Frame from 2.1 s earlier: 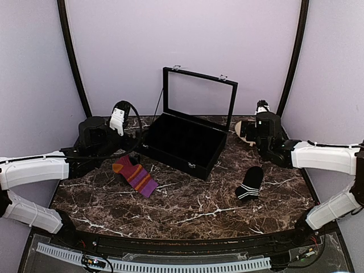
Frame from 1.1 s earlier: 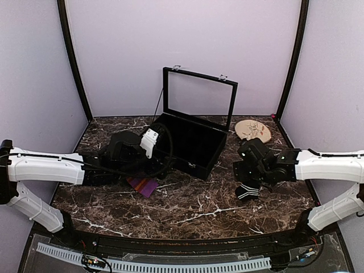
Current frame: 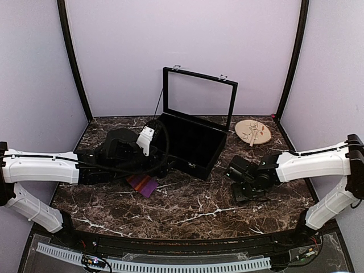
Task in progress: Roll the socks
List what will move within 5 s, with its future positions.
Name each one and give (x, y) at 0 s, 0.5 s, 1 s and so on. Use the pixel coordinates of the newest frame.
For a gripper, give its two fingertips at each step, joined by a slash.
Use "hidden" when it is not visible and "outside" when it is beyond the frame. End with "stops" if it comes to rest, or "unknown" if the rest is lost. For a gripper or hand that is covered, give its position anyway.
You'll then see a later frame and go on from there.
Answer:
black sock with white stripes: (250, 184) (250, 184) (250, 184) (248, 185) (240, 188) (222, 194) (213, 196) (210, 198) stops
robot's left gripper: (157, 150)/(177, 159) (157, 150)/(177, 159) (158, 150)/(178, 160) (159, 150)/(178, 160) (157, 149)/(177, 160) (159, 164)/(175, 176) (178, 190)/(188, 208) (183, 195)/(190, 213) (188, 201)/(191, 218) (188, 205)/(190, 218) (190, 203)/(192, 213)
robot's right gripper: (235, 196)/(249, 193) (239, 200)/(251, 198) (239, 199)/(249, 197) (239, 197)/(243, 196) (231, 201)/(232, 201) (210, 207)/(210, 207) (199, 208)/(199, 208) (195, 213)/(195, 213) stops

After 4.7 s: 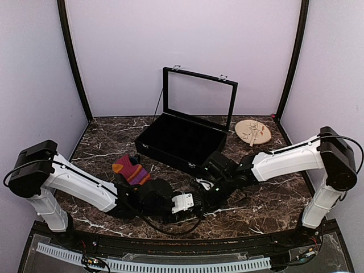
robot's left gripper: (189, 201)/(192, 213) (189, 205)/(191, 215) (189, 207)/(190, 215) (190, 207)/(191, 213) (191, 209)/(192, 212) (191, 210)/(192, 212) (192, 206)/(193, 215) (194, 208)/(195, 212) (195, 211)/(195, 211) stops
robot's right gripper: (196, 213)/(196, 213) (195, 210)/(195, 210) (195, 211)/(195, 211) (195, 213)/(195, 213) (195, 213)/(195, 213) (195, 213)/(195, 213) (195, 213)/(195, 213) (198, 213)/(198, 213) (199, 214)/(199, 214) (203, 215)/(211, 213) (213, 213)/(223, 210)

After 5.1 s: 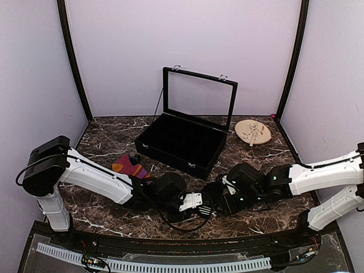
robot's right gripper: (215, 209)/(226, 205) (221, 195)/(229, 191) (215, 183)/(238, 174) (212, 210)/(231, 197) (202, 225)/(216, 209) (199, 222)/(214, 204) (199, 219)/(212, 201) (197, 217)/(210, 199) (197, 216)/(210, 198) (197, 215)/(209, 199) (196, 213)/(206, 200)

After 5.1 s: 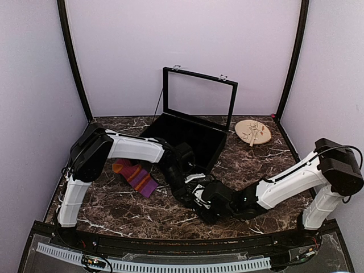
black sock with white stripes: (207, 194) (207, 194) (207, 196) (206, 198) (205, 203) (205, 206) stops
robot's left gripper: (193, 208)/(193, 208) (193, 208)/(193, 208) (192, 206)/(192, 207) (191, 201)/(193, 204) (184, 190)/(186, 195) (188, 196)/(190, 204) (191, 201)/(192, 211) (195, 209)/(194, 219) (197, 211)/(195, 221) stops
robot's right gripper: (196, 213)/(205, 200) (196, 211)/(201, 204) (198, 207)/(199, 206) (197, 208)/(197, 208) (198, 213)/(198, 213) (202, 215)/(202, 214) (203, 216)/(203, 216) stops

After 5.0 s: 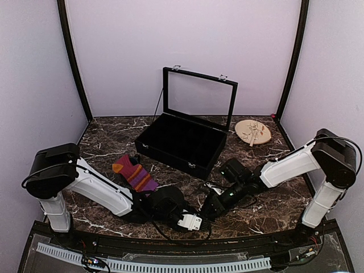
robot's left gripper: (199, 213)/(197, 221) (201, 215)/(201, 215) (202, 215)/(202, 215) (200, 216)/(200, 217) (202, 216)/(202, 217) (202, 218)/(202, 218) (202, 215)/(202, 216) (201, 217)/(201, 217) stops
robot's right gripper: (204, 217)/(205, 217) (205, 218)/(205, 218) (204, 216)/(208, 214) (209, 211)/(214, 209) (220, 202)/(227, 200) (228, 195)/(237, 192) (229, 202)/(239, 197) (220, 214)/(230, 206) (211, 223)/(220, 212) (206, 227)/(215, 214) (207, 224)/(216, 212)

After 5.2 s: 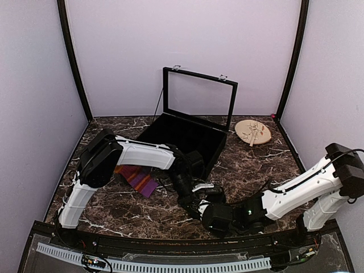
black sock with white stripes: (213, 205) (213, 206) (213, 206) (210, 209) (207, 214) (208, 216) (209, 216) (210, 216) (211, 216) stops
robot's left gripper: (199, 217)/(199, 218) (198, 216)/(198, 216) (198, 215)/(198, 217) (196, 212)/(197, 215) (191, 204)/(192, 208) (183, 199)/(185, 205) (191, 207)/(191, 217) (200, 207)/(199, 219) (203, 213)/(201, 224) (206, 215)/(204, 225) (208, 221)/(206, 227)
robot's right gripper: (206, 224)/(215, 212) (203, 221)/(209, 214) (203, 218)/(204, 218) (203, 218)/(204, 218) (204, 219)/(205, 219) (208, 220)/(208, 220) (208, 221)/(209, 221) (208, 222)/(208, 222) (208, 223)/(208, 223) (208, 224)/(209, 224) (210, 226)/(210, 225)

